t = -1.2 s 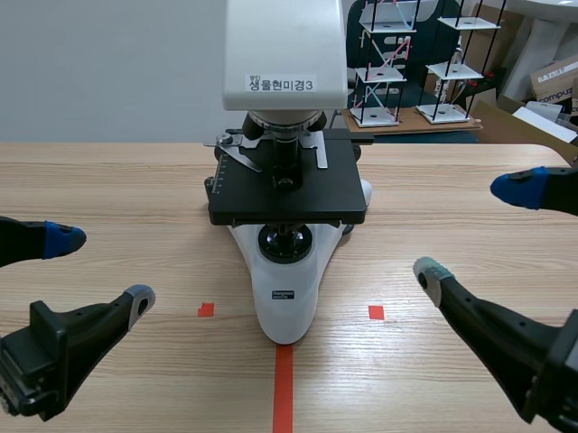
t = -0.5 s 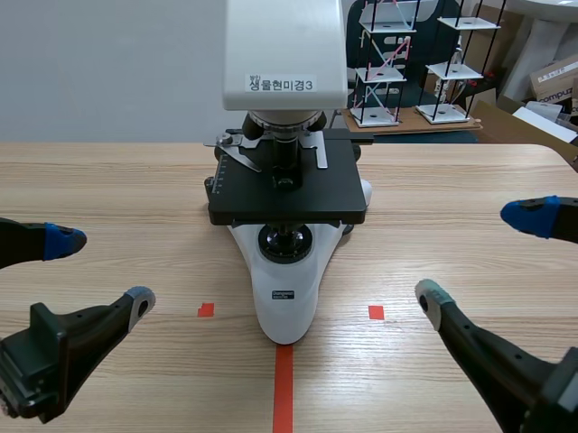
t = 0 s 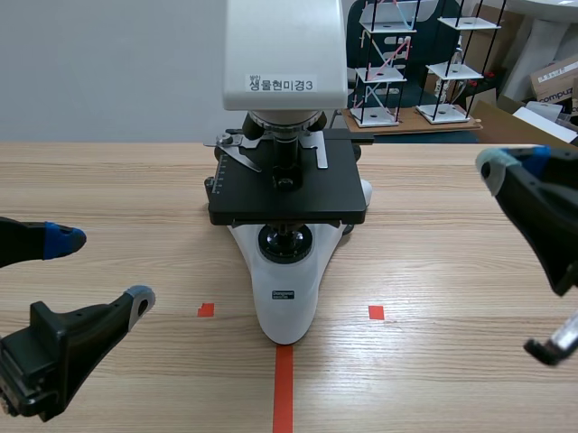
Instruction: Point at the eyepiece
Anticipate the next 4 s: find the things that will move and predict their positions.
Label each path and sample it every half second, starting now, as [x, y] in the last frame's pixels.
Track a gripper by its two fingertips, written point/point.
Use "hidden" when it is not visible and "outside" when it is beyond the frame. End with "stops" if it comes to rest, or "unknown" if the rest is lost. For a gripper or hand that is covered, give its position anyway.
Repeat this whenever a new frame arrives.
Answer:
robot's right gripper: [501, 157]/[502, 157] outside outside outside outside outside stops

